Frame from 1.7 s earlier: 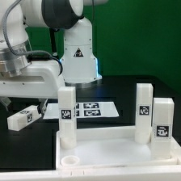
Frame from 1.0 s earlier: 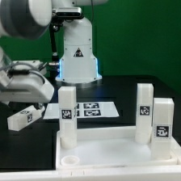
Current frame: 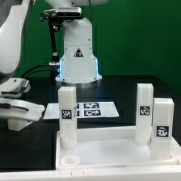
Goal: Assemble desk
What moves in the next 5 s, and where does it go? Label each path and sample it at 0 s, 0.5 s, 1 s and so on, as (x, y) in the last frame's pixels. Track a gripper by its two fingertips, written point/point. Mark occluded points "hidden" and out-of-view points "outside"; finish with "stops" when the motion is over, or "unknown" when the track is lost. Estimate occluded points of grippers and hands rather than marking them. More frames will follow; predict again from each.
white desk leg: (25, 117) (25, 117) (25, 117) (20, 112) (15, 106) (9, 110) (38, 95) (49, 93) (60, 106) (67, 115) (70, 124)
gripper: (10, 112)/(31, 113) (3, 122)/(24, 125) (9, 123)/(19, 124) (2, 105)/(13, 104) outside/(10, 101) outside/(6, 91) (18, 65)/(35, 65) (31, 65)/(48, 65) (61, 83)/(79, 83) (57, 87)/(75, 87) (60, 95)/(78, 95)

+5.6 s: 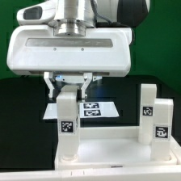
gripper: (58, 100)/(76, 100) (60, 102)/(77, 102) (53, 102)/(87, 103) (59, 106)/(99, 103) (46, 109)/(85, 107) (57, 108)/(74, 108) (59, 108)/(67, 111) (63, 107)/(66, 110) (52, 108)/(80, 111) (52, 111)/(91, 108) (62, 110)/(79, 110)

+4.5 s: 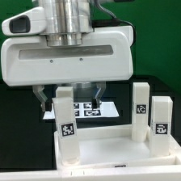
gripper: (52, 111)/(91, 108) (62, 110)/(79, 110) (67, 110)/(74, 113) (67, 110)/(71, 114) (51, 111)/(81, 113) (44, 112)/(83, 109) (56, 111)/(72, 111) (57, 110)/(70, 112) (61, 110)/(66, 114) (66, 109)/(62, 114) (65, 112)/(80, 118)

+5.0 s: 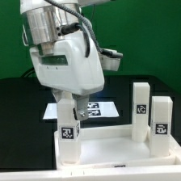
gripper: (65, 112)/(80, 118) (52, 112)/(88, 113) (63, 113)/(79, 114) (69, 110)/(71, 115) (71, 109)/(73, 117) (61, 110)/(84, 116) (53, 114)/(90, 116) (62, 114)/(76, 116) (71, 114)/(71, 118) (65, 114)/(72, 122) (57, 115)/(82, 122)

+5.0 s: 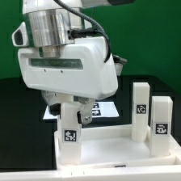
gripper: (57, 115)/(82, 122) (52, 119)/(87, 120) (60, 119)/(76, 121) (62, 117)/(67, 122) (67, 116)/(64, 121) (74, 116)/(61, 125) (69, 116)/(81, 125) (57, 119)/(89, 123) (64, 118)/(75, 122) (72, 118)/(72, 123) (72, 118)/(68, 124)

